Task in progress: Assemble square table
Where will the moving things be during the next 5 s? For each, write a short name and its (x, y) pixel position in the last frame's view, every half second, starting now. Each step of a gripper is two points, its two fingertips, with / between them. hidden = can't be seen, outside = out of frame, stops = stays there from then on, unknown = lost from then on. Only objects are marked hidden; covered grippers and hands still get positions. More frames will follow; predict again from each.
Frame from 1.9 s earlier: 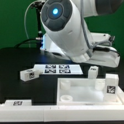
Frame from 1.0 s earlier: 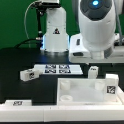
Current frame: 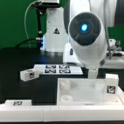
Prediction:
white table leg: (93, 72) hidden hidden (90, 55) (90, 52) (87, 53) (78, 61) (70, 70) (69, 78) (66, 80) (67, 82)
gripper: (86, 67)/(104, 68) (85, 70)/(102, 72) (90, 70)/(97, 72) (86, 51)/(94, 52) (85, 48)/(94, 48) (80, 45)/(91, 44) (71, 55)/(83, 54) (64, 63)/(76, 63) (64, 71)/(75, 71) (61, 72)/(72, 72) (62, 74)/(73, 75)

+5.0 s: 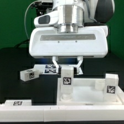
white table leg: (67, 82) (68, 84) (69, 84) (69, 84) (68, 84) (69, 85) (69, 85) (69, 85) stops
white table leg: (111, 88) (112, 87) (112, 87) (112, 87) (112, 87) (112, 87) (113, 88) (113, 88) stops
gripper: (62, 74)/(73, 75) (63, 77)/(74, 77) (58, 77)/(80, 77) (58, 77)/(83, 77) (58, 73)/(85, 72) (59, 78)/(84, 77) (64, 78)/(75, 78) (68, 79)/(73, 82) (70, 79)/(75, 82) (60, 79)/(84, 81) (57, 81)/(82, 80)

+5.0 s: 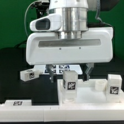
white table leg: (70, 86) (69, 86) (68, 87) (68, 87) (68, 87) (68, 87) (69, 88) (68, 87) (67, 87) (69, 88) (69, 88)
gripper: (57, 81)/(82, 80) (64, 81)/(75, 81) (63, 81)/(69, 83) (62, 80)/(73, 83) (57, 79)/(83, 80) (60, 80)/(82, 79) (64, 80)/(75, 80) (63, 79)/(69, 81) (64, 79)/(65, 81) (67, 78)/(65, 83) (64, 79)/(77, 83)

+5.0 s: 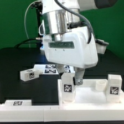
gripper: (64, 79)/(77, 83) (60, 80)/(82, 82) (66, 80)/(73, 82) (73, 81)/(71, 85) (72, 80)/(77, 84) (65, 80)/(84, 84) (59, 82)/(81, 83) (65, 81)/(73, 84) (67, 81)/(70, 85) (63, 80)/(81, 84) (58, 81)/(84, 83)

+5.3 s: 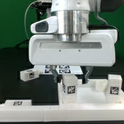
gripper: (61, 82)/(82, 83) (65, 82)/(75, 84) (72, 82)/(73, 85) (72, 81)/(73, 87) (65, 81)/(80, 87) (60, 82)/(86, 85) (65, 83)/(75, 85) (69, 82)/(72, 86) (72, 82)/(69, 86) (74, 79)/(68, 86) (86, 60)/(83, 66)

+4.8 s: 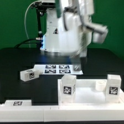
white table leg: (69, 90) (69, 90) (69, 90) (69, 90) (69, 90) (69, 90) (68, 89) (67, 85) (69, 77) (79, 75) (93, 73)
white square tabletop: (89, 94) (89, 94) (89, 94) (89, 94) (89, 94) (89, 94) (89, 94) (86, 90) (81, 84) (76, 82) (77, 81)
white table leg: (113, 89) (113, 89) (113, 89) (113, 89) (113, 89) (113, 89) (112, 89) (110, 85) (108, 73) (104, 70) (102, 67)
gripper: (84, 61)/(81, 67) (86, 60)/(84, 67) (90, 63)/(89, 69) (87, 65)/(86, 71) (83, 76)/(82, 82) (83, 81)/(82, 88) (83, 84)/(83, 85) (82, 82)/(82, 83) (70, 74)/(70, 75) (59, 74)/(60, 75) (53, 74)/(54, 75)

